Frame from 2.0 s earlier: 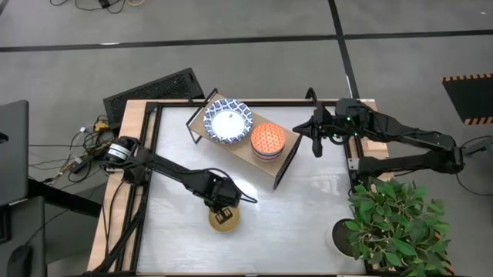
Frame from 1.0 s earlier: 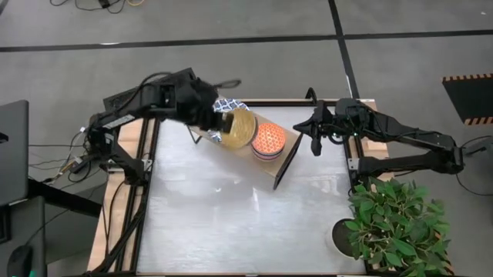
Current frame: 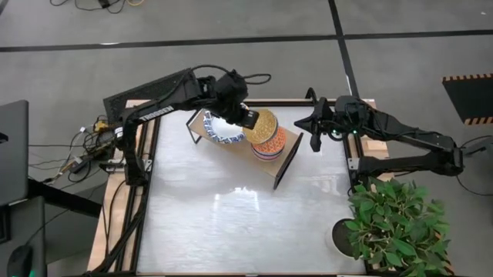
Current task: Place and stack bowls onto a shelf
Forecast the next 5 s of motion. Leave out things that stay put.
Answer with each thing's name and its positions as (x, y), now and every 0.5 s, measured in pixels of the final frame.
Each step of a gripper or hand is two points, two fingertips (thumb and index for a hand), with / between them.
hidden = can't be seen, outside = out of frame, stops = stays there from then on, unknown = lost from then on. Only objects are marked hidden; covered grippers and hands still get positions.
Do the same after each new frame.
yellow patterned bowl: (260, 127) (260, 129) (266, 129) (267, 137) stops
robot's left gripper: (250, 121)/(250, 121) (250, 125)/(251, 125) (255, 122)/(256, 122) (257, 129)/(258, 129) (257, 129)/(258, 130) (255, 126)/(261, 130) (257, 122)/(263, 126) (257, 122)/(262, 125) (257, 122)/(262, 125) (255, 120)/(260, 123) (257, 109)/(264, 113)
robot's right gripper: (294, 124)/(294, 123) (294, 124)/(295, 123) (294, 124)/(295, 123) (294, 124)/(295, 123) (293, 121)/(293, 121) (290, 121)/(290, 121) (280, 129)/(280, 128) (286, 130)/(286, 130) (282, 134)/(283, 134) (282, 131)/(282, 131) (288, 119)/(288, 119)

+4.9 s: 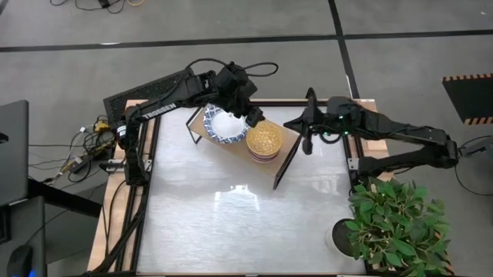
robot's left gripper: (258, 113)/(264, 117) (234, 94)/(239, 102) (219, 98)/(218, 111) (194, 137)/(191, 146) (188, 156)/(184, 164) (191, 165)/(186, 174) (190, 169)/(185, 178) (186, 183)/(178, 191) (191, 178)/(186, 186) (193, 174)/(188, 182) (193, 174)/(188, 182)
robot's right gripper: (284, 125)/(284, 125) (330, 95)/(330, 93) (355, 116)/(356, 115) (324, 134)/(324, 133) (309, 154)/(309, 153) (305, 161)/(305, 160) stops

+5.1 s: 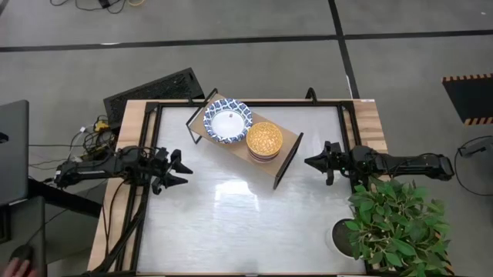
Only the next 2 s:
human hand: (2, 275)/(16, 259) (7, 262)/(25, 255) (10, 259)/(26, 253) stops

